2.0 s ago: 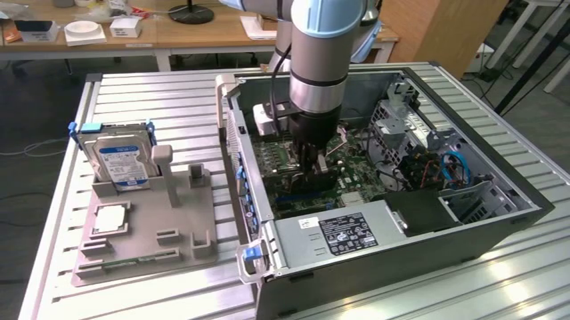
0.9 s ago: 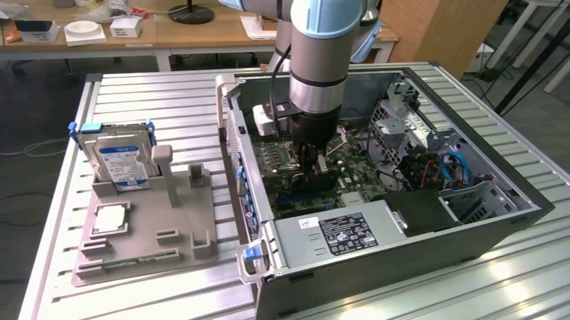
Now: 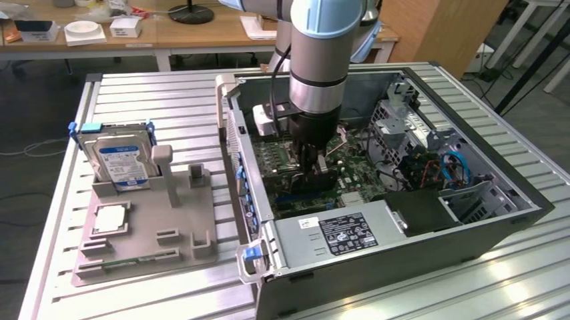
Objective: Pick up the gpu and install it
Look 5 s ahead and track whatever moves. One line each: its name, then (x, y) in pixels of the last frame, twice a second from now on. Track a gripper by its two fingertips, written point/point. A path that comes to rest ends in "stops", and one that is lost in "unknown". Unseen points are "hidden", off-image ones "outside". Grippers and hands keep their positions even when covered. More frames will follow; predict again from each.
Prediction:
gripper: (304, 179)/(307, 185) (304, 179)/(307, 185) (304, 177)/(308, 187) (303, 176)/(309, 188) (303, 174)/(309, 189) (302, 173)/(310, 190) (302, 170)/(310, 187) (304, 164)/(312, 181) (304, 160)/(313, 178) (305, 162)/(312, 177) (307, 167)/(310, 172)

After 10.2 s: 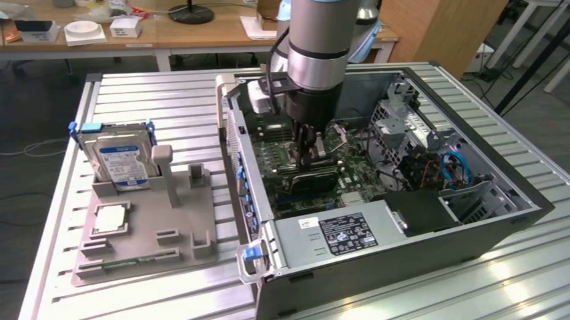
gripper: (303, 169)/(303, 169) (295, 168)/(295, 168) (286, 168)/(286, 169) (282, 165)/(282, 165) (275, 162)/(275, 162) (271, 163)/(271, 163) (264, 164)/(264, 164) stops

